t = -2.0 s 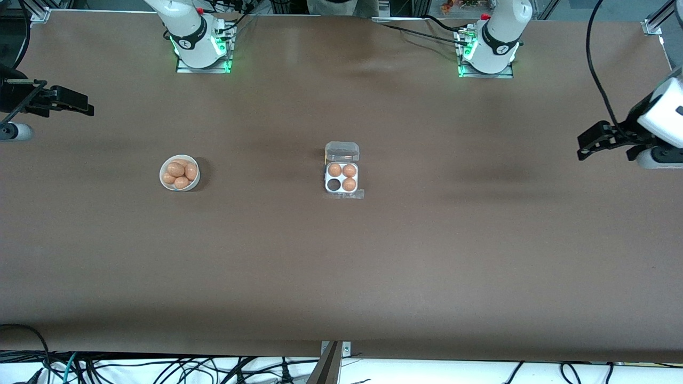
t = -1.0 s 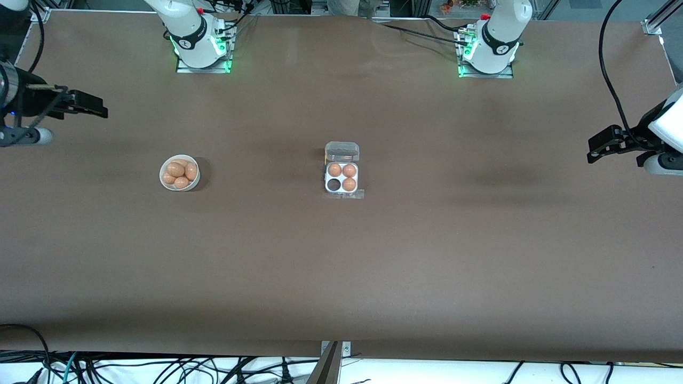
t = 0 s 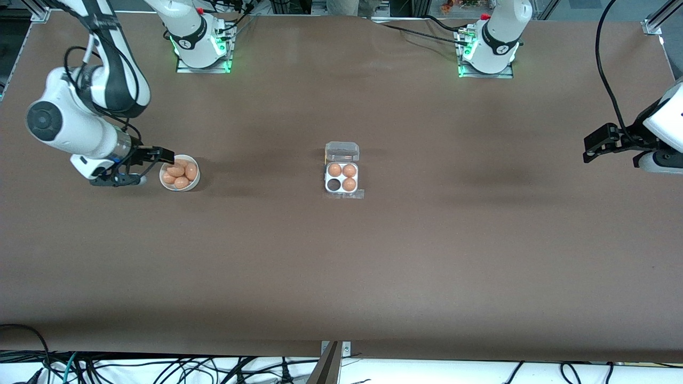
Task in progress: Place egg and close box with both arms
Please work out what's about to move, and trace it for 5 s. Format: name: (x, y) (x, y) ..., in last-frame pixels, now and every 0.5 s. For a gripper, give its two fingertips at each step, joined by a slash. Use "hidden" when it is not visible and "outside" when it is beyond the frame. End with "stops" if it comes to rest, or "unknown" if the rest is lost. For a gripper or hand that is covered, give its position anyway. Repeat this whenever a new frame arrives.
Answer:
brown egg: (175, 170) (175, 170) (175, 170) (174, 169) (172, 166) (118, 141) (99, 121) (204, 144) (313, 168) (324, 175) (330, 181)
robot's left gripper: (587, 158)/(633, 162) (584, 162)/(629, 166) (580, 166)/(624, 169) (579, 167)/(623, 170) (579, 167)/(623, 170) (579, 167)/(623, 170) (579, 167)/(623, 170) (578, 167)/(622, 170) (579, 167)/(623, 170) (578, 167)/(622, 171) (574, 168)/(617, 172)
robot's right gripper: (141, 162)/(170, 161) (154, 170)/(181, 169) (158, 172)/(184, 171) (168, 172)/(181, 171) (162, 169)/(176, 168) (106, 142)/(124, 143) (79, 119)/(99, 120) (203, 142)/(222, 144) (295, 169)/(311, 171) (316, 180)/(331, 182) (322, 183)/(336, 184)

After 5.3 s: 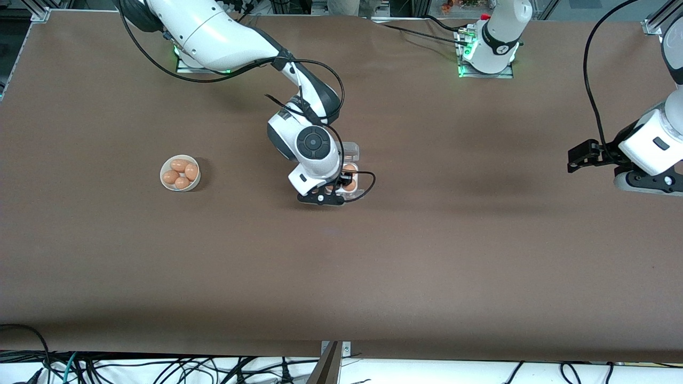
robot's left gripper: (571, 168)/(614, 172) (526, 161)/(563, 169) (457, 138)/(475, 142) (394, 118)/(398, 118) (361, 123)/(364, 122) (352, 130)/(354, 130) (349, 147)/(352, 146) (371, 167)/(385, 164) (466, 204)/(501, 198) (529, 211)/(572, 206) (586, 198)/(633, 198)
robot's right gripper: (323, 184)/(337, 185) (315, 183)/(344, 186) (270, 172)/(302, 178) (182, 148)/(217, 153) (85, 124)/(122, 126) (51, 119)/(89, 123) (57, 117)/(96, 119) (60, 113)/(98, 113) (52, 111)/(92, 110) (43, 111)/(86, 109) (42, 111)/(85, 109)

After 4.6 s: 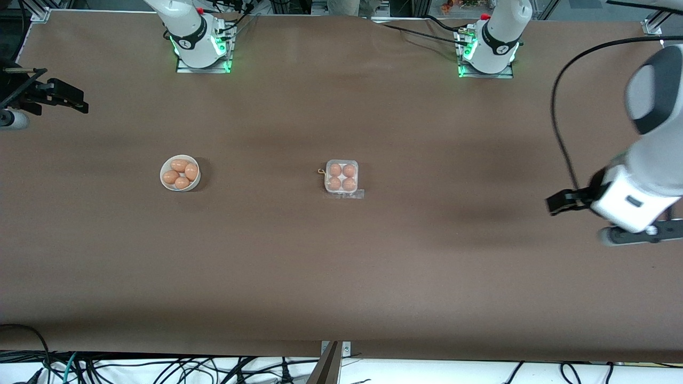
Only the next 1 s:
robot's left gripper: (554, 210)/(598, 205) (583, 190)/(630, 190) (564, 159)/(607, 160)

